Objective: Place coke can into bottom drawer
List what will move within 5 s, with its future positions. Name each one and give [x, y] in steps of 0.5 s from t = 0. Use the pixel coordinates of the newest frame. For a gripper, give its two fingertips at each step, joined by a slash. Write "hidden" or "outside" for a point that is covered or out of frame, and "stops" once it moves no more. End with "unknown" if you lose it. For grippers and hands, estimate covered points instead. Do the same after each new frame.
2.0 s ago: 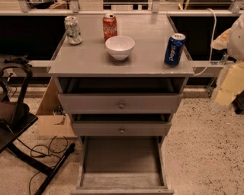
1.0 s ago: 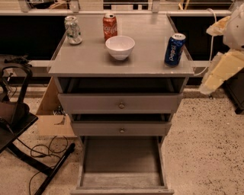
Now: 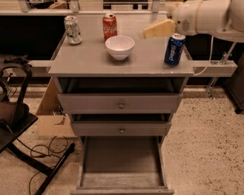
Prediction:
robot gripper: [140, 35]/[165, 5] [129, 19]/[152, 1] [127, 14]/[148, 1] [116, 14]/[136, 2] [106, 13]/[124, 3] [97, 13]/[115, 5] [92, 16]/[112, 7] [94, 22]/[112, 12] [96, 26]/[112, 16] [98, 27]/[112, 18] [100, 25]/[111, 18]

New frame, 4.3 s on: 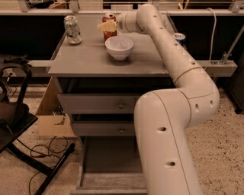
red coke can: [110, 28] [110, 27] [110, 25] [113, 20] [124, 10] [139, 6] [147, 10] [139, 24] [133, 41] [132, 50] [131, 78]
robot gripper: [98, 27]/[112, 18] [99, 26]/[112, 18] [101, 24]/[111, 18] [105, 19]/[113, 14] [115, 9]/[125, 3] [129, 6]/[139, 1] [136, 12]/[149, 3] [127, 27]/[141, 13] [120, 45]/[135, 27] [121, 55]/[134, 37] [121, 82]/[132, 67]

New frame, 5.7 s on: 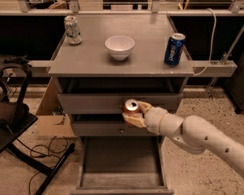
red coke can: [131, 112] [132, 124] [131, 126] [134, 133] [142, 143] [143, 151] [138, 153] [131, 159] [127, 164] stops
robot gripper: [123, 115]/[133, 102] [124, 126]/[134, 115] [123, 128]/[133, 117] [127, 135]/[135, 124] [136, 146]/[143, 136] [137, 154]/[144, 143] [132, 157]/[140, 146] [125, 163]/[132, 152] [122, 167]/[128, 156] stops

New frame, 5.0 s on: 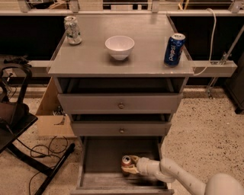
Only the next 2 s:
robot gripper: [122, 168]/[128, 156] [122, 170]/[130, 154] [122, 177]/[133, 150] [124, 177]/[134, 146] [135, 178]/[143, 141]

